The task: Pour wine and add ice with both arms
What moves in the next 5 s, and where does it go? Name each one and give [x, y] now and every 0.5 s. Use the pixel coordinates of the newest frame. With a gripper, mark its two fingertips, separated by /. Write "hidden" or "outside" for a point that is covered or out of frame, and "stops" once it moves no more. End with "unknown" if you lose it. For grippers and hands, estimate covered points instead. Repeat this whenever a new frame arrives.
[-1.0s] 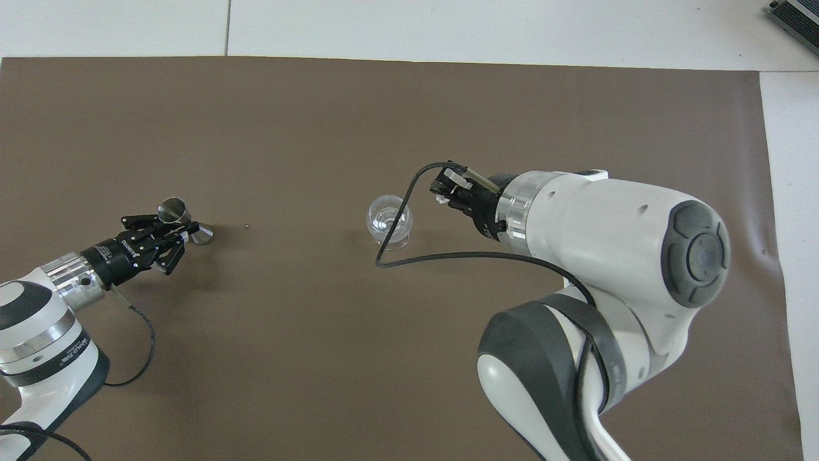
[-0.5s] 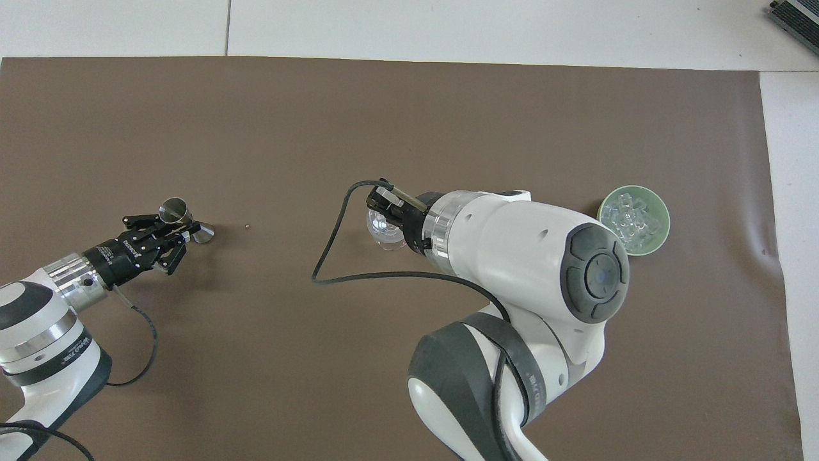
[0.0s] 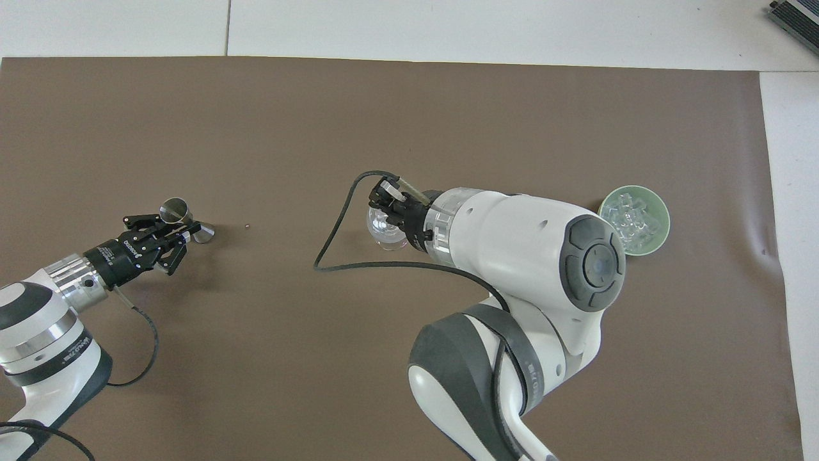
robot's left gripper: [191, 214]/[197, 221] [191, 214]/[197, 221] [192, 216]/[200, 224] [176, 209]/[203, 239] [156, 211]/[181, 246] [134, 208]/[153, 252] [102, 197]/[116, 248] [80, 186]/[82, 241] [91, 190]/[69, 241] [96, 203]/[56, 243] [85, 213]/[34, 244]
robot's right gripper: [391, 215]/[377, 201] [393, 221]/[380, 208] [393, 223]/[379, 210] [390, 220]/[377, 207] [390, 220]/[377, 206] [390, 219]/[376, 205] [391, 218]/[374, 202] [387, 204]/[369, 186] [506, 206]/[481, 186] [680, 238]/[615, 208] [813, 233]/[728, 218]

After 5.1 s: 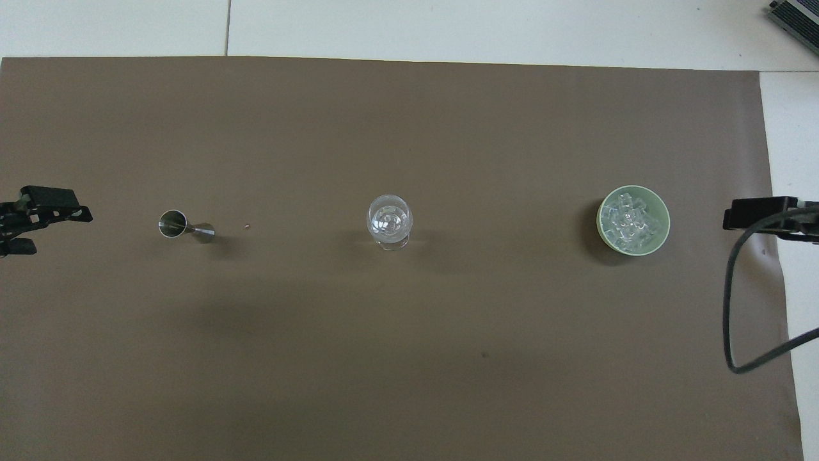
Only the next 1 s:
robot's left gripper: [85, 215]/[32, 244] [106, 222]/[43, 239] [102, 218]/[35, 230]
robot's right gripper: outside/[735, 218] outside/[743, 201] [814, 232]/[730, 223]

